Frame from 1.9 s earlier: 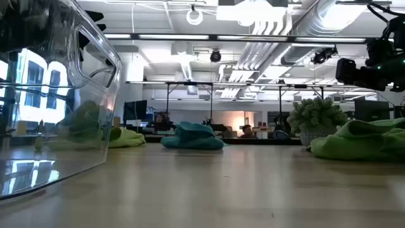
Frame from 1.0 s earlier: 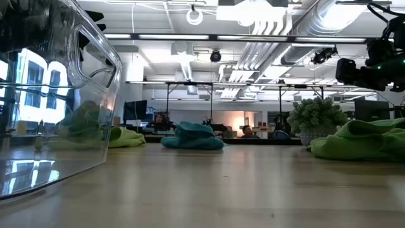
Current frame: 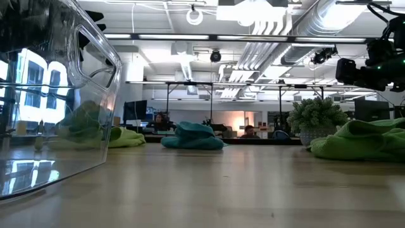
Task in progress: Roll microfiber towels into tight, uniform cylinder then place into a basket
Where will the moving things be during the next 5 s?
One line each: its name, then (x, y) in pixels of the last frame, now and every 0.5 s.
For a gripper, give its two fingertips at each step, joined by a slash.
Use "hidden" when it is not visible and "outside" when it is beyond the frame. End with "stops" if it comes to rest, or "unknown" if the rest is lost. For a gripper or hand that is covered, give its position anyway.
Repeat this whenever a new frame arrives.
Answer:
right gripper: (337, 77)/(347, 82) (337, 77)/(347, 82) (337, 77)/(347, 82) (337, 77)/(347, 82) (337, 77)/(347, 82) (337, 77)/(347, 82) (337, 77)/(347, 82) (337, 77)/(347, 82) (337, 70)/(345, 74) (333, 56)/(339, 60) (323, 30)/(330, 37)

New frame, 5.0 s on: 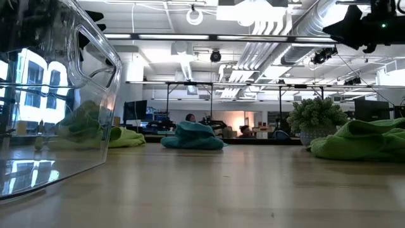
green microfiber towel: (366, 140) (366, 140) (366, 140) (366, 140) (367, 141) (368, 142) (370, 142) (370, 141) (373, 143) stops
right gripper: (323, 30)/(330, 37) (311, 39)/(317, 47) (302, 30)/(303, 44) (294, 42)/(294, 57) (326, 81)/(322, 88) (358, 119)/(349, 118) (378, 142)/(368, 137) (377, 141)/(371, 137) (390, 139)/(382, 136) (391, 138)/(383, 136) (387, 138)/(381, 135)

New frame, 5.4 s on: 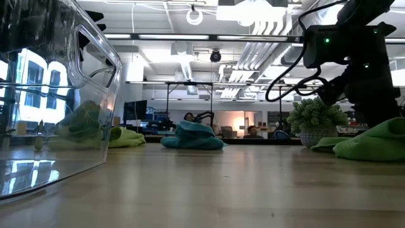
green microfiber towel: (373, 142) (339, 131) (309, 120) (298, 110) (295, 105) (287, 107) (276, 110) (264, 113) (253, 112) (250, 108) (248, 106)
left gripper: (104, 16)/(106, 27) (104, 16)/(106, 27) (104, 16)/(106, 27) (103, 15)/(106, 25) (101, 10)/(105, 22) (99, 5)/(104, 18) (97, 2)/(104, 15) (99, 0)/(107, 13) (128, 3)/(134, 14) (173, 9)/(176, 19) (206, 22)/(205, 31)
right gripper: (385, 137)/(380, 135) (321, 98)/(321, 96) (271, 64)/(275, 62) (270, 37)/(274, 35) (268, 24)/(271, 23) (259, 25)/(263, 25) (246, 27)/(249, 26) (233, 29)/(237, 29) (226, 27)/(229, 28) (224, 16)/(227, 18) (224, 12)/(227, 14)

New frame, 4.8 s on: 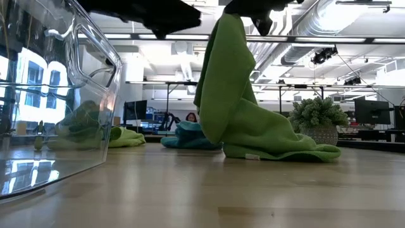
green microfiber towel: (248, 106) (247, 106) (244, 106) (242, 110) (232, 117) (229, 127) (226, 129) (223, 127) (216, 111) (223, 95) (229, 79)
left gripper: (201, 13)/(201, 23) (212, 37)/(210, 42) (208, 68)/(206, 66) (207, 87)/(204, 82) (192, 94)/(191, 90) (182, 103)/(182, 99) (177, 108)/(177, 103) (177, 99)/(177, 94) (180, 60)/(179, 56) (184, 43)/(184, 38) (189, 25)/(189, 21)
right gripper: (224, 11)/(227, 14) (224, 12)/(228, 15) (225, 13)/(228, 15) (228, 21)/(232, 22) (248, 74)/(251, 72) (254, 120)/(257, 118) (257, 129)/(254, 118) (261, 129)/(258, 124) (263, 100)/(265, 97) (269, 63)/(271, 60) (276, 26)/(277, 23)

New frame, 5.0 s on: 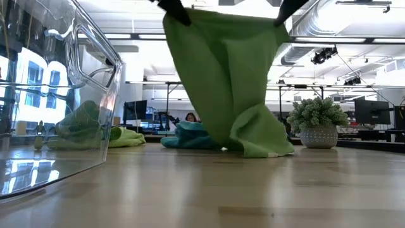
green microfiber towel: (229, 79) (219, 63) (223, 67) (219, 61) (223, 67) (253, 79) (256, 110) (251, 137) (243, 134) (234, 130) (235, 125)
clear plastic basket: (51, 95) (51, 95) (51, 95) (51, 95) (51, 95) (51, 95) (51, 95) (49, 95) (41, 94) (33, 92) (44, 95)
left gripper: (189, 25)/(189, 21) outside outside outside (192, 3)/(194, 0) outside outside (176, 113)/(178, 108) (171, 106)/(173, 102) (166, 100)/(168, 96) (180, 85)/(182, 82)
right gripper: (276, 26)/(277, 23) outside outside outside (306, 7)/(304, 3) (381, 3)/(377, 1) (368, 64)/(364, 61) (338, 125)/(334, 120) (327, 118)/(324, 113) (316, 110)/(313, 106) (324, 98)/(321, 94)

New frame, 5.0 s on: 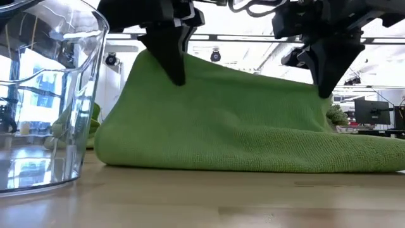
green microfiber towel: (235, 125) (261, 139) (259, 142) (248, 139) (243, 138) (243, 143) (241, 147) (251, 149) (265, 151) (278, 153) (275, 154)
clear plastic basket: (44, 95) (44, 95) (44, 95) (44, 95) (44, 95) (44, 95) (44, 95) (42, 95) (38, 94) (35, 94) (35, 94)
left gripper: (180, 85)/(182, 82) (189, 107)/(191, 103) (181, 115)/(184, 111) (162, 115)/(165, 111) (159, 110)/(161, 106) (162, 119)/(164, 116) (166, 118)/(168, 114) (173, 119)/(176, 115) (180, 120)/(184, 117) (188, 122)/(192, 119) (187, 141)/(192, 139)
right gripper: (324, 98)/(321, 94) (338, 120)/(335, 116) (322, 120)/(320, 116) (316, 120)/(313, 116) (308, 119)/(306, 115) (305, 119)/(302, 115) (314, 114)/(307, 113) (321, 124)/(313, 123) (327, 138)/(320, 135) (333, 151)/(327, 148) (334, 152)/(328, 149)

